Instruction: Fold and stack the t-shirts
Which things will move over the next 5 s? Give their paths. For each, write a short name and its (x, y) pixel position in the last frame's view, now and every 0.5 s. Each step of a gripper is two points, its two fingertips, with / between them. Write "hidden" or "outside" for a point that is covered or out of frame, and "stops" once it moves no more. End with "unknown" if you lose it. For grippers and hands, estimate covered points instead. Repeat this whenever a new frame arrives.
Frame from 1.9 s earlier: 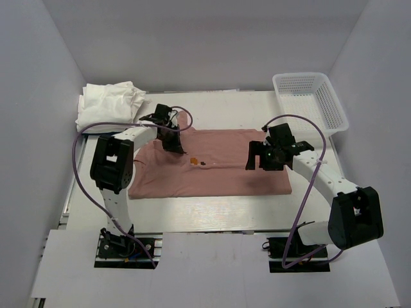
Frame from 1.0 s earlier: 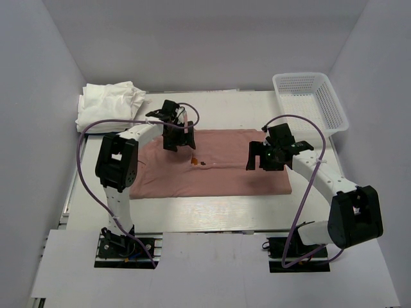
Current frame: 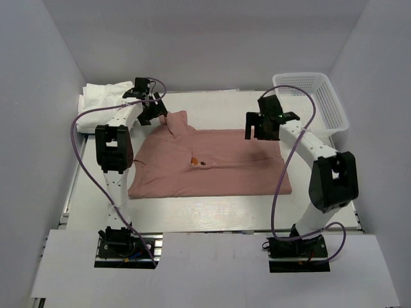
dusty pink t-shirt: (208, 162) (208, 162) (208, 162) (208, 162) (208, 162) (208, 162) (209, 163) (209, 169) stops
robot's left gripper: (151, 124)/(166, 116) (153, 121)/(165, 118) (162, 117)/(162, 117) (161, 120)/(161, 120) (163, 120)/(163, 120) (162, 112)/(162, 112) (156, 127)/(156, 127) (151, 149)/(151, 149) (145, 184)/(161, 174) (150, 168)/(167, 158) (157, 156)/(173, 148)
robot's right gripper: (248, 138)/(267, 138) (247, 127)/(266, 127) (245, 126)/(263, 127) (250, 124)/(267, 129) (252, 127)/(266, 132) (262, 134)/(262, 134) (266, 133)/(266, 133) (271, 143)/(271, 143) (268, 161)/(280, 165) (262, 154)/(282, 159) (260, 151)/(279, 155)

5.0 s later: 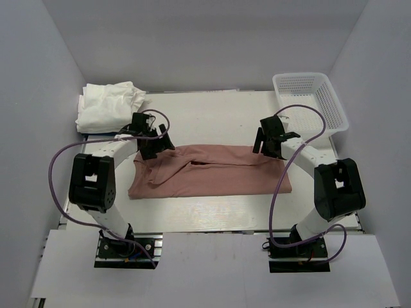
dusty pink t-shirt: (210, 171) (210, 171) (210, 171) (210, 171) (210, 171) (210, 169) (209, 167) (210, 167) (220, 156) (219, 152) (216, 151)
robot's left gripper: (158, 156)/(174, 149) (169, 159)/(186, 153) (181, 173)/(197, 169) (185, 189)/(201, 185) (178, 169)/(196, 162) (172, 177)/(188, 168) (172, 165)/(189, 157) (166, 169)/(183, 161) (187, 122)/(202, 115) (212, 108)/(221, 100) (210, 106)/(220, 98)
robot's right gripper: (260, 151)/(279, 155) (261, 152)/(280, 156) (262, 151)/(282, 156) (259, 150)/(279, 153) (245, 151)/(263, 152) (256, 151)/(273, 157) (252, 154)/(269, 157) (248, 159)/(266, 161) (236, 179)/(253, 176) (214, 207)/(222, 193) (215, 206)/(222, 191)

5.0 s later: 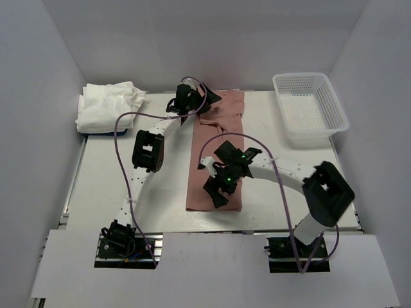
dusty pink t-shirt: (216, 151) (216, 151) (216, 151) (216, 151) (216, 151) (218, 150) (218, 139) (218, 133) stops
robot's left gripper: (210, 106)/(220, 98) (189, 103)/(204, 98) (175, 205)/(193, 200) (180, 213)/(196, 210) (190, 209)/(191, 209) (193, 203)/(193, 203) (201, 165)/(201, 165) (199, 141)/(199, 141) (200, 131)/(200, 131) (201, 127)/(206, 125) (179, 132)/(194, 124)
robot's right gripper: (215, 206)/(222, 191) (226, 200)/(240, 187) (231, 206)/(247, 196) (235, 213)/(249, 206) (237, 209)/(238, 209) (237, 211)/(237, 211) (239, 178)/(239, 178) (241, 147)/(241, 147) (241, 136)/(241, 136) (237, 128)/(244, 128) (233, 138)/(251, 136)

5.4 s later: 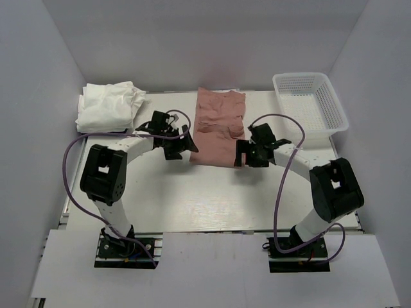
dusty pink t-shirt: (218, 130) (218, 130) (220, 134) (220, 137) (220, 140) (219, 142) (218, 139) (218, 136) (218, 137) (218, 137) (217, 140)
robot's left gripper: (183, 157)/(198, 151) (190, 163)/(198, 160) (197, 163)/(197, 163) (194, 162)/(194, 162) (195, 142)/(195, 142) (195, 126)/(195, 126) (198, 114)/(198, 114) (200, 115)/(200, 115) (190, 112)/(204, 104) (200, 129)/(213, 121) (203, 145)/(215, 136)
robot's right gripper: (235, 165)/(252, 165) (231, 165)/(246, 165) (240, 169)/(240, 169) (247, 171)/(247, 171) (251, 155)/(251, 155) (248, 140)/(248, 140) (248, 127)/(248, 127) (246, 127)/(246, 127) (238, 119)/(252, 123) (220, 136)/(229, 136) (220, 155)/(230, 157)

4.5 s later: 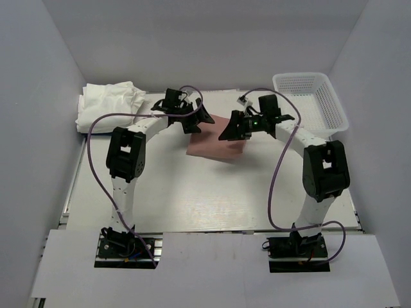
dusty pink t-shirt: (218, 137) (217, 140) (217, 141) (217, 141) (217, 141) (219, 141) (191, 124) (154, 109) (128, 99) (115, 95) (107, 101)
robot's left gripper: (201, 130)/(214, 122) (203, 145)/(215, 136) (200, 144)/(213, 137) (190, 132)/(206, 131) (195, 136)/(208, 137) (205, 136)/(205, 136) (183, 110)/(184, 111) (140, 88)/(141, 89) (111, 84)/(113, 85) (94, 84)/(95, 84) (83, 94)/(85, 94)
robot's right gripper: (219, 138)/(228, 138) (221, 155)/(230, 157) (222, 154)/(232, 154) (231, 142)/(244, 138) (238, 147)/(253, 144) (240, 151)/(256, 148) (242, 149)/(258, 145) (241, 149)/(257, 146) (238, 147)/(253, 145) (237, 144)/(252, 142) (236, 142)/(251, 140)

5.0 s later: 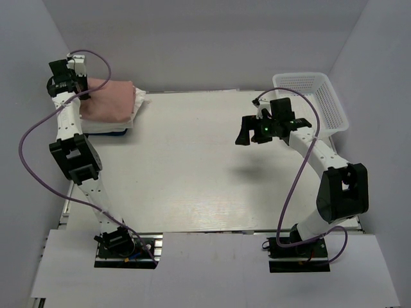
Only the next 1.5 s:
dusty pink t-shirt: (107, 101) (103, 101) (101, 103) (99, 104)
robot's left gripper: (84, 94)/(86, 94) (77, 93)/(84, 93) (75, 93)/(94, 86) (144, 123)/(164, 118)
robot's right gripper: (236, 142)/(251, 140) (235, 140)/(250, 138) (235, 139)/(250, 138) (250, 152)/(268, 151)

